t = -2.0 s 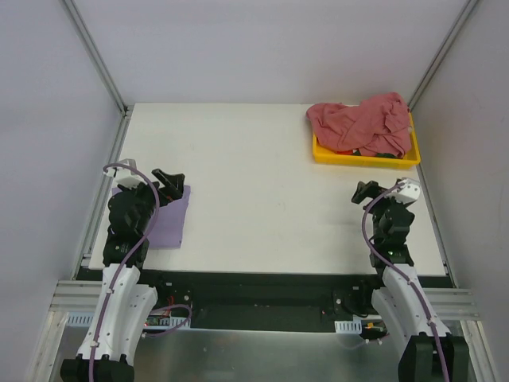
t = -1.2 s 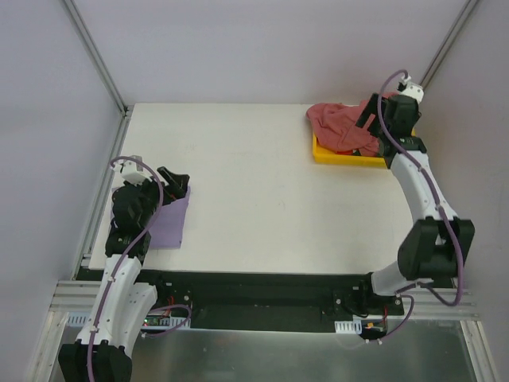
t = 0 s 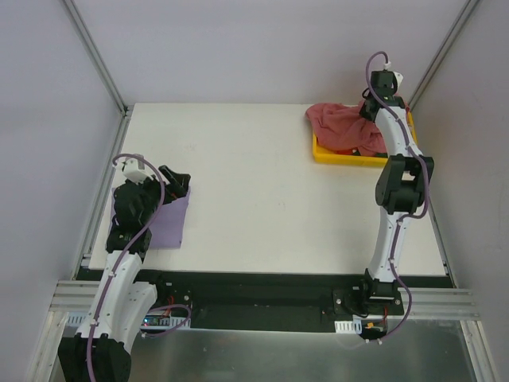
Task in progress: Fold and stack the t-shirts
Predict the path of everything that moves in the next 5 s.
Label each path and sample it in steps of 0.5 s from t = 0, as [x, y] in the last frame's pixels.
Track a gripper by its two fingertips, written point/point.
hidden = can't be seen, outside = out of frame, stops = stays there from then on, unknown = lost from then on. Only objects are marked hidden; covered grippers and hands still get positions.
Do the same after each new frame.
salmon-red t-shirt: [360, 127] [336, 119] [272, 167] [296, 200] [296, 200] [296, 200] [295, 203] [293, 205] [287, 199] [267, 203] [263, 223]
robot's left gripper: [165, 181]/[187, 174] [167, 180]/[189, 172] [167, 191]/[187, 180] [179, 220]/[196, 204] [203, 234]/[219, 223] [219, 228]/[230, 221] [228, 223]/[228, 223] [216, 215]/[216, 215] [188, 186]/[188, 186] [153, 151]/[154, 151] [164, 159]/[164, 159]
robot's right gripper: [370, 115]/[370, 115] [341, 72]/[341, 72] [322, 98]/[322, 98] [326, 184]/[355, 185] [267, 183]/[287, 173] [262, 191]/[276, 183] [271, 187]/[271, 187] [300, 171]/[300, 171] [367, 157]/[367, 157] [405, 155]/[405, 155] [393, 171]/[393, 171]

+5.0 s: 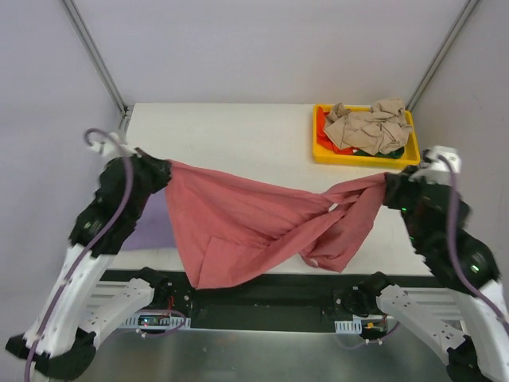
salmon-red t-shirt: [262, 224] [266, 237] [266, 237] [266, 237] [266, 236] [266, 235] [266, 229] [271, 206] [294, 166] [285, 211] [275, 227]
robot's left gripper: [169, 161]/[169, 161] [191, 197]/[191, 197] [192, 199]/[192, 199] [192, 199]/[192, 199] [191, 197]/[191, 197] [188, 192]/[188, 192] [188, 193]/[188, 193] [171, 167]/[171, 167] [92, 125]/[92, 125] [89, 115]/[89, 115] [194, 129]/[194, 129]
robot's right gripper: [388, 173]/[388, 173] [342, 201]/[371, 205] [324, 189]/[347, 199] [320, 190]/[336, 199] [332, 180]/[332, 180] [326, 171]/[343, 178] [323, 177]/[324, 177] [368, 135]/[368, 135] [485, 108]/[485, 108] outside [380, 106]/[380, 106]

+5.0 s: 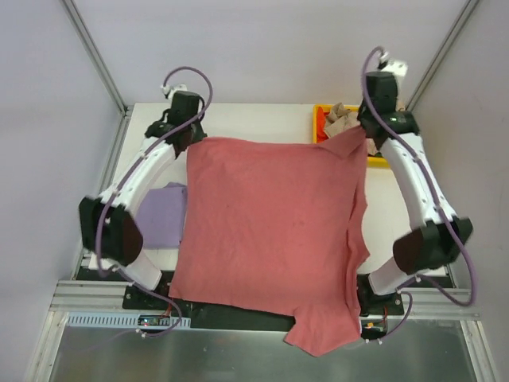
salmon-red t-shirt: [274, 228] [276, 232] [276, 234] [276, 236] [277, 243] stops
robot's left gripper: [195, 133]/[195, 133] [202, 157]/[202, 157] [200, 157]/[200, 157] [198, 162]/[198, 162] [191, 196]/[191, 196] [183, 212]/[204, 202] [200, 190]/[225, 181] [199, 201]/[223, 193] stops
robot's right gripper: [376, 111]/[376, 111] [354, 138]/[354, 138] [351, 139]/[351, 139] [352, 153]/[352, 153] [367, 200]/[367, 200] [358, 218]/[379, 232] [338, 192]/[357, 196] [356, 195]/[356, 195] [385, 190]/[392, 194] [356, 183]/[372, 186] [364, 189]/[368, 189]

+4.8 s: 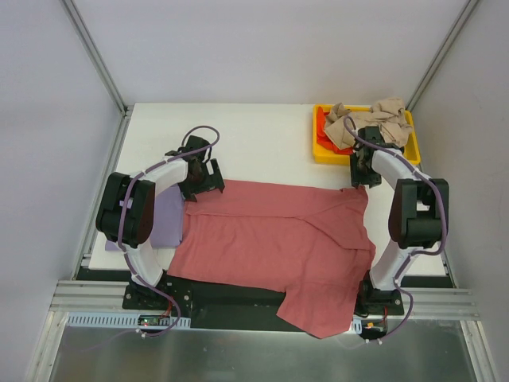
salmon-red t-shirt: [278, 244] [278, 244] [279, 242] [281, 236] [281, 236] [285, 233] [289, 226] [290, 225] [290, 224] [293, 219] [293, 217]
robot's left gripper: [196, 199]/[220, 191] [196, 199]/[220, 191] [197, 196]/[221, 188] [199, 186]/[223, 178] [200, 184]/[224, 177] [203, 191]/[227, 185] [208, 185]/[231, 179] [204, 181]/[230, 176] [195, 233]/[221, 226] [193, 234]/[219, 227] [190, 232]/[217, 223]
robot's right gripper: [358, 187]/[369, 186] [370, 189]/[370, 189] [371, 178]/[371, 178] [371, 165]/[388, 180] [339, 198]/[362, 209] [345, 197]/[366, 210] [357, 185]/[378, 197] [356, 181]/[381, 192] [326, 234]/[352, 241] [328, 223]/[353, 231] [327, 218]/[353, 223]

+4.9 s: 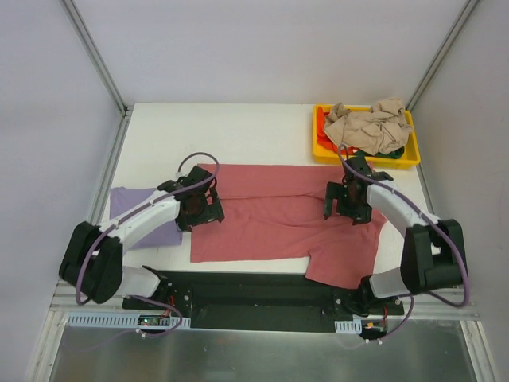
salmon-red t-shirt: [293, 217] [293, 217] [293, 217] [293, 217] [293, 217] [295, 214] [294, 216] [295, 213] [292, 205] [290, 200] [290, 200]
robot's left gripper: [193, 229]/[219, 221] [186, 256]/[204, 249] [196, 257]/[199, 256] [199, 255]/[199, 255] [199, 251]/[199, 251] [204, 236]/[204, 236] [198, 239]/[198, 239] [197, 239]/[197, 239] [196, 218]/[196, 217] [198, 208]/[198, 208] [183, 205]/[207, 192]
robot's right gripper: [327, 218]/[353, 223] [328, 247]/[354, 255] [318, 269]/[346, 273] [319, 274]/[342, 276] [331, 267]/[331, 267] [334, 249]/[334, 249] [340, 260]/[340, 260] [343, 254]/[343, 254] [341, 212]/[341, 212] [333, 192]/[334, 192] [332, 201]/[353, 196]

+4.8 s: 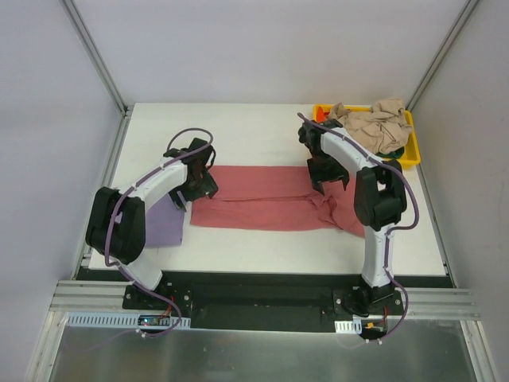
salmon-red t-shirt: [290, 200] [290, 200] [290, 200] [290, 200] [290, 200] [290, 204] [289, 213] stops
robot's left gripper: [185, 209]/[208, 197] [200, 203]/[226, 193] [200, 220]/[225, 211] [196, 222]/[221, 213] [195, 223]/[220, 215] [197, 232]/[223, 224] [202, 249]/[228, 243] [209, 214]/[235, 208] [202, 221]/[227, 214] stops
robot's right gripper: [326, 193]/[345, 189] [332, 219]/[348, 215] [337, 217]/[340, 216] [347, 208]/[347, 208] [353, 171]/[369, 165] [333, 197]/[360, 200] [321, 193]/[345, 202] [315, 194]/[340, 201] [306, 186]/[322, 187] [316, 191]/[323, 192] [319, 192]/[322, 192]

